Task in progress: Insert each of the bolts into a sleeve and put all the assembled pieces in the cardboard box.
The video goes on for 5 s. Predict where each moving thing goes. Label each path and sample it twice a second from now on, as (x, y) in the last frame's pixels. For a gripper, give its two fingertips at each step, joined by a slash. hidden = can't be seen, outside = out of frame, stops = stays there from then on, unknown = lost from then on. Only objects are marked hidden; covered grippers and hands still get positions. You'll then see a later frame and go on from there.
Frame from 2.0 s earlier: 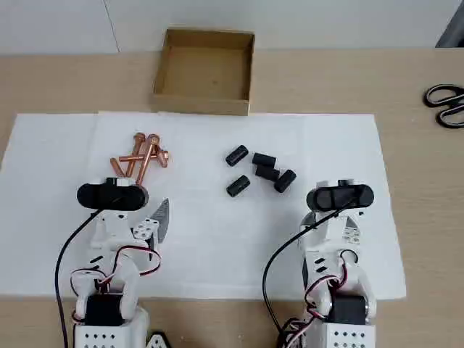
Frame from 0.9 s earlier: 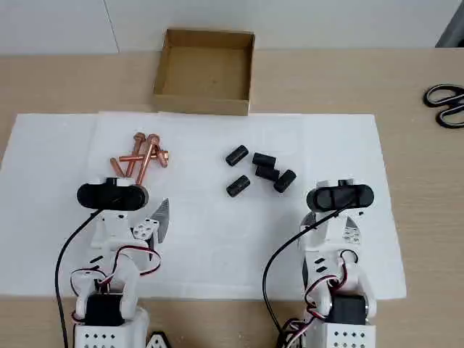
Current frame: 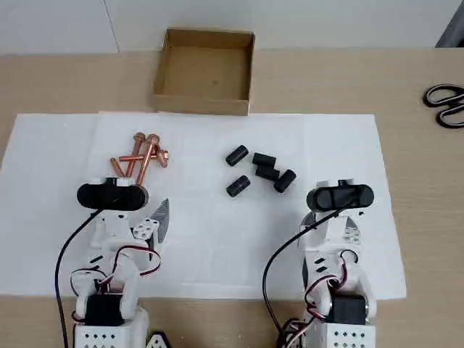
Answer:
black sleeve: (285, 181) (285, 181) (285, 181) (285, 181) (285, 181) (285, 181) (285, 181) (285, 181) (286, 181) (289, 185) (293, 188)
left gripper: (136, 197)/(167, 199) (136, 197)/(167, 199) (152, 198)/(183, 202) (118, 195)/(150, 195) (105, 180)/(138, 182) (108, 179)/(140, 183) (115, 183)/(145, 188) (118, 186)/(147, 191) stops
right gripper: (312, 210)/(328, 203) (312, 210)/(328, 203) (312, 210)/(328, 203) (325, 204)/(342, 199) (324, 178)/(345, 177) (304, 173)/(326, 171) (280, 174)/(301, 168) (272, 175)/(294, 172) (278, 173)/(301, 178) (282, 177)/(304, 185) (284, 181)/(307, 190)

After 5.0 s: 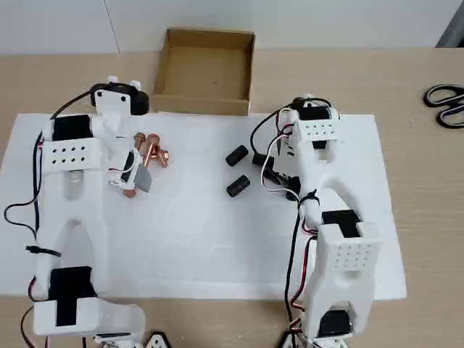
black sleeve: (293, 188) (299, 188) (300, 187) (298, 188) (297, 188) (296, 186) (296, 186) (297, 186) (299, 178) (299, 172) (299, 172)
black sleeve: (273, 177) (267, 186) stops
left gripper: (118, 186)/(147, 191) (118, 186)/(148, 192) (118, 187)/(148, 194) (118, 187)/(148, 194) (118, 187)/(148, 194) (118, 187)/(148, 194) (118, 188)/(148, 195) (118, 191)/(148, 198) (119, 183)/(148, 190) (123, 173)/(150, 178) (129, 164)/(152, 169)
right gripper: (284, 181)/(307, 190) (286, 183)/(312, 189) (288, 185)/(312, 186) (289, 188)/(310, 186) (289, 189)/(307, 186) (288, 188)/(305, 184) (288, 187)/(305, 184) (290, 188)/(306, 184) (290, 177)/(308, 174) (291, 170)/(308, 167) (291, 170)/(308, 167)

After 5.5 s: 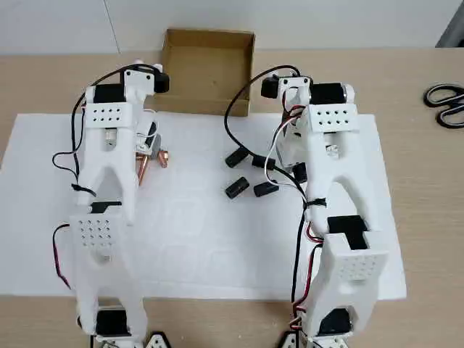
black sleeve: (299, 172) (299, 172) (299, 172) (299, 172) (300, 172) (300, 171) (307, 171) (337, 172) (310, 181) (271, 192) (256, 201)
copper bolt: (146, 159) (142, 156) (144, 153) (154, 184) (154, 186) (153, 187) (148, 182) (122, 147) (138, 144) (188, 136) (229, 142)
left gripper: (136, 156)/(154, 159) (137, 151)/(151, 154) (140, 147)/(151, 150) (152, 173)/(163, 175) (152, 173)/(163, 176) (152, 174)/(163, 177) (146, 169)/(158, 172) (116, 141)/(133, 142) (132, 139)/(149, 137) (181, 131)/(199, 130) (222, 134)/(240, 136)
right gripper: (291, 170)/(308, 167) (291, 170)/(308, 167) (291, 170)/(308, 167) (291, 170)/(308, 167) (291, 170)/(309, 167) (292, 170)/(309, 166) (297, 169)/(316, 165) (323, 167)/(346, 161) (296, 174)/(318, 169) (260, 187)/(280, 181) (245, 199)/(264, 191)

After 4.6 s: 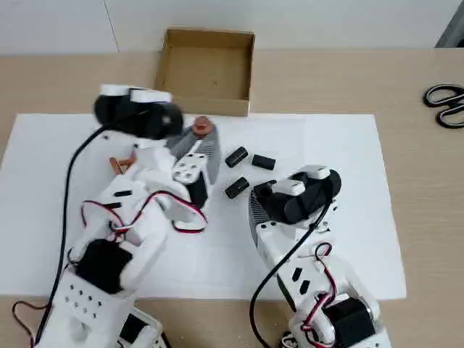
black sleeve: (264, 194) (254, 203) (254, 207) (252, 207) (251, 207) (249, 206) (246, 206) (247, 206) (252, 206) (264, 189) (274, 124)
copper bolt: (201, 133) (236, 144) (246, 156) (247, 168) (247, 181) (248, 191) (246, 195) (245, 200) (252, 204) (264, 187) (274, 121)
left gripper: (194, 128)/(212, 127) (229, 136)/(247, 138) (239, 149)/(256, 152) (240, 162)/(256, 166) (241, 175)/(255, 181) (241, 185)/(255, 193) (239, 189)/(253, 196) (236, 193)/(254, 206) (214, 189)/(248, 217) (132, 168)/(185, 173) (114, 172)/(166, 172)
right gripper: (253, 191)/(273, 184) (243, 201)/(262, 193) (243, 206)/(262, 197) (242, 206)/(260, 197) (241, 206)/(259, 198) (239, 206)/(257, 198) (237, 206)/(254, 197) (237, 206)/(255, 197) (241, 204)/(261, 197) (254, 188)/(272, 181) (265, 122)/(282, 117)

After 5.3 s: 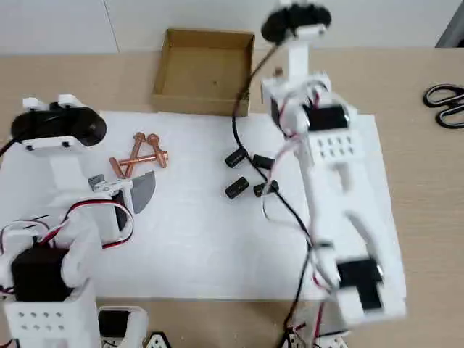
black sleeve: (280, 85) hidden hidden hidden (236, 92) stops
copper bolt: (280, 82) hidden hidden hidden (237, 88) stops
left gripper: (104, 175)/(154, 171) (107, 184)/(157, 181) (107, 184)/(157, 181) (109, 183)/(157, 185) (109, 182)/(158, 187) (109, 182)/(159, 188) (110, 186)/(159, 192) (111, 190)/(160, 196) stops
right gripper: (271, 82)/(288, 78) (231, 62)/(247, 57) (218, 75)/(234, 70) (218, 48)/(240, 43) (231, 22)/(258, 18) (256, 34)/(286, 30) (253, 112)/(280, 107) (235, 159)/(260, 162) (224, 181)/(245, 194) (227, 179)/(242, 193) (232, 173)/(244, 188)

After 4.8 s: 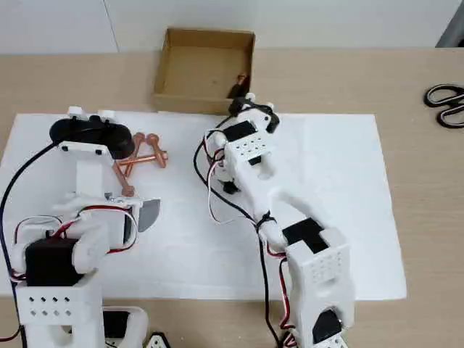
black sleeve: (234, 186) (242, 175) hidden hidden hidden hidden hidden hidden hidden hidden hidden
copper bolt: (123, 177) (123, 177) (123, 177) (123, 177) (123, 177) (121, 177) (114, 175) (114, 178) (136, 199) (150, 189) (160, 193)
left gripper: (112, 193)/(160, 199) (112, 193)/(160, 199) (108, 166)/(140, 168) (108, 163)/(132, 162) (111, 175)/(133, 173) (113, 183)/(131, 181) (109, 180)/(121, 178) (111, 180)/(120, 182) (133, 194)/(136, 205) (142, 185)/(144, 195) (152, 188)/(157, 202)
right gripper: (229, 178)/(241, 193) (236, 167)/(248, 181) (263, 150)/(279, 155) (274, 144)/(291, 144) (274, 144)/(291, 144) (274, 144)/(291, 144) (274, 143)/(292, 144) (275, 143)/(292, 144) (275, 143)/(292, 144) (297, 138)/(315, 141) (309, 137)/(326, 140)

